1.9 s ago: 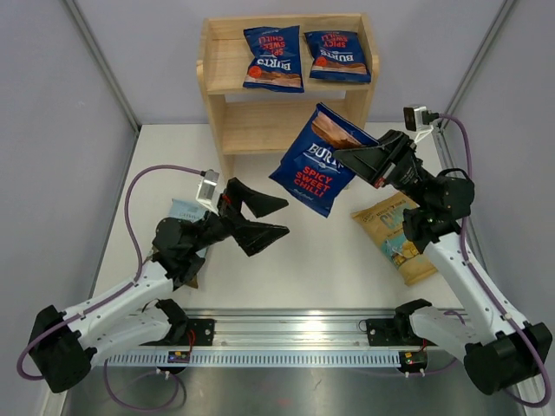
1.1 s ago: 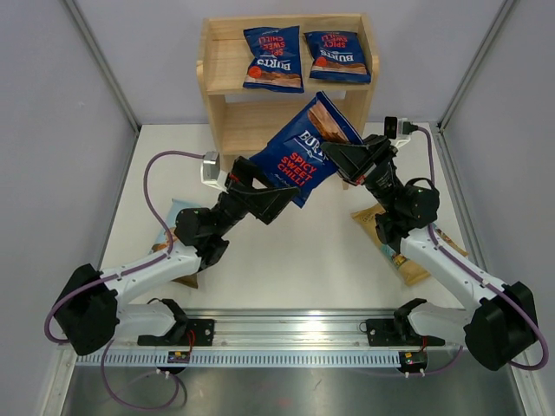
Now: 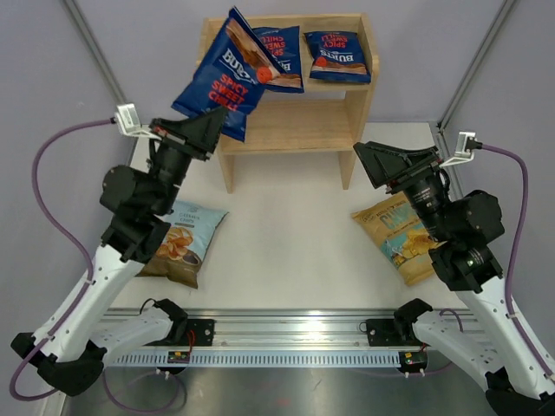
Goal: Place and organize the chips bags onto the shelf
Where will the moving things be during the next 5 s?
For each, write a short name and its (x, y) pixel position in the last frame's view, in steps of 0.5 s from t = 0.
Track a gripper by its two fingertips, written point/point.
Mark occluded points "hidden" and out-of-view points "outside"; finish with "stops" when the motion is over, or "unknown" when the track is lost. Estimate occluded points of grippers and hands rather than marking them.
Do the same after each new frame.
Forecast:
dark blue Burts chips bag: (228, 76) (222, 49) (205, 40) (225, 43) (235, 45) (236, 45) (236, 45) (236, 44) (241, 46) (241, 52) (239, 56)
dark blue Burts chips bag: (274, 59) (274, 59) (274, 59) (282, 61) (286, 62) stops
robot's left gripper: (221, 106)/(224, 106) (219, 67)/(223, 63) (207, 59)/(211, 55) (231, 64)/(235, 60) (234, 64)/(237, 60) (230, 71)/(240, 57) (221, 78)/(236, 62) (220, 71)/(226, 64) (234, 73)/(235, 73) (232, 78)/(232, 78) (235, 84)/(235, 84)
robot's right gripper: (356, 142)/(368, 141) (365, 160)/(380, 165) (363, 166)/(378, 171) (368, 169)/(382, 174) (367, 172)/(382, 178) (353, 172)/(372, 178) (347, 172)/(368, 178) (342, 173)/(363, 178) (345, 174)/(365, 178) (346, 174)/(366, 178) (349, 177)/(369, 181)

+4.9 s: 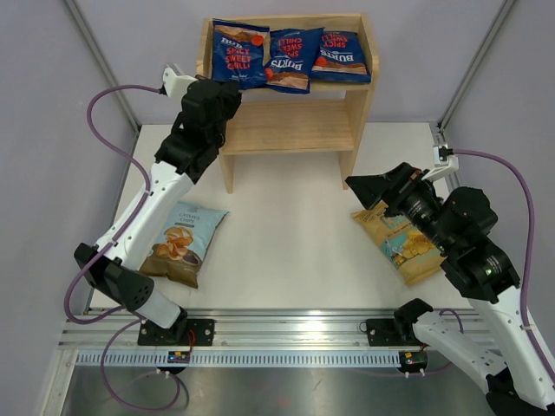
light blue cassava chips bag: (182, 243) (182, 243) (182, 243) (182, 243) (182, 243) (182, 243) (182, 243) (183, 240) (183, 233) (184, 220) (191, 213)
robot's left gripper: (235, 83)/(235, 83) (231, 85)/(238, 70) (212, 92)/(230, 63) (170, 159)/(198, 142) (164, 205)/(196, 193) (157, 211)/(188, 204) (155, 218)/(175, 203) (173, 230)/(187, 214) (182, 214)/(185, 208) (171, 199)/(173, 195) (173, 194)/(172, 190)
robot's right gripper: (349, 177)/(369, 181) (349, 178)/(370, 182) (341, 174)/(364, 178) (333, 190)/(358, 191) (319, 219)/(339, 219) (311, 232)/(326, 224) (309, 251)/(315, 237) (311, 257)/(313, 239) (307, 253)/(311, 237) (280, 235)/(291, 233) (231, 251)/(241, 242)

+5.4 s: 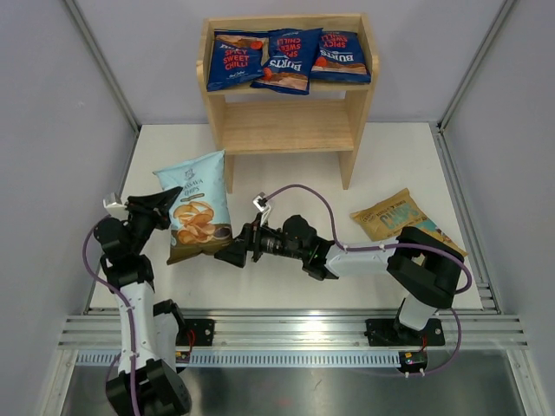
light blue cassava chips bag: (196, 207) (208, 206) (231, 204) (255, 175) (265, 141) (257, 127) (251, 118) stops
robot's left gripper: (182, 192)/(180, 187) (189, 190)/(187, 187) (188, 188)/(189, 174) (179, 194)/(198, 187) (180, 206)/(206, 203) (185, 207)/(210, 207) (186, 208)/(212, 208) (186, 209)/(212, 210) (189, 210)/(214, 211) (189, 210)/(215, 212) (184, 215)/(211, 212)
robot's right gripper: (216, 253)/(228, 243) (216, 249)/(226, 239) (237, 240)/(239, 238) (270, 214)/(271, 213) (269, 171)/(271, 171) (262, 153)/(264, 153) (253, 138)/(256, 139) (250, 139)/(255, 142) (255, 138)/(269, 145) (267, 150)/(286, 156) (303, 191)/(326, 190)

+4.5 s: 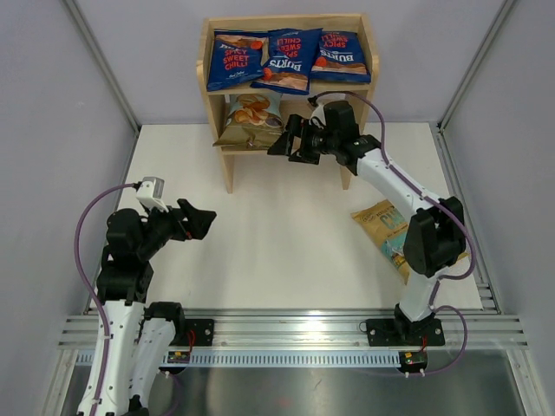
yellow kettle chips bag: (408, 236) (408, 236) (408, 236) (407, 236) (404, 239) (392, 238) (377, 230) (368, 218) (362, 208) (357, 206) (336, 201)
robot's left gripper: (189, 210)/(215, 212) (183, 216)/(210, 212) (184, 216)/(211, 213) (187, 221)/(216, 221) (189, 222)/(218, 222) (202, 223)/(229, 224) (268, 224)/(287, 234) (318, 216)/(335, 236) (344, 210)/(361, 233) (347, 212)/(354, 220) (325, 208)/(325, 214)
robot's right gripper: (270, 152)/(290, 159) (312, 195)/(336, 196) (394, 187)/(418, 205) (397, 189)/(423, 198) (399, 206)/(404, 208) (392, 202)/(397, 206) (384, 183)/(387, 188) (387, 175)/(387, 181) (388, 167)/(387, 172) (389, 149)/(384, 171) (366, 191)/(377, 179)

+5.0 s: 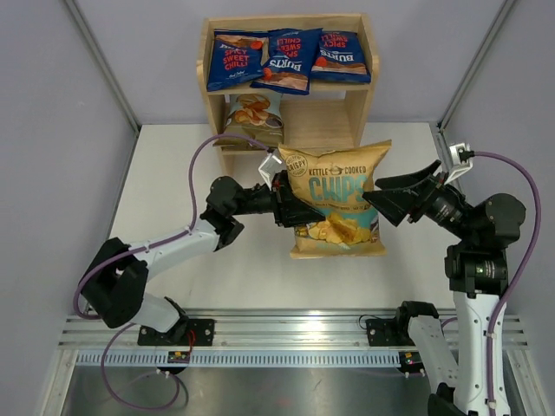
yellow kettle chips bag: (336, 201) (341, 200) (345, 199) (354, 188) (364, 175) (365, 165) (340, 188) (317, 186) (312, 158) (313, 131) (320, 116)
robot's left gripper: (325, 208)/(325, 214) (333, 212)/(328, 215) (334, 206)/(329, 209) (338, 199)/(324, 209) (326, 194)/(319, 217) (326, 202)/(325, 207) (310, 225)/(311, 229) (294, 225)/(296, 227) (296, 192)/(299, 192) (303, 159)/(307, 158) (314, 138)/(319, 136)
robot's right gripper: (366, 191)/(377, 179) (361, 200)/(374, 185) (360, 194)/(371, 187) (365, 192)/(367, 189) (373, 173)/(373, 171) (377, 164)/(377, 163) (399, 155)/(414, 163) (424, 167)/(446, 183) (424, 169)/(446, 185) (424, 169)/(446, 185) (416, 166)/(438, 179)

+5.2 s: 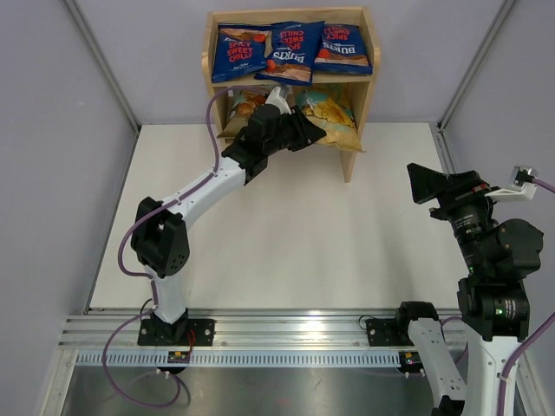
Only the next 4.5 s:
robot's left gripper: (318, 134)/(323, 132) (309, 135)/(316, 131) (296, 136)/(310, 129) (296, 128)/(299, 126) (302, 117)/(306, 115) (295, 117)/(309, 112) (267, 131)/(297, 123) (227, 137)/(261, 133) (167, 192)/(204, 189) (160, 221)/(195, 220)
robot's right gripper: (412, 163)/(433, 175) (409, 164)/(428, 174) (409, 165)/(428, 174) (408, 166)/(427, 175) (408, 167)/(427, 176) (408, 167)/(427, 176) (404, 166)/(424, 175) (384, 173)/(414, 181) (381, 188)/(413, 192) (387, 200)/(420, 205)

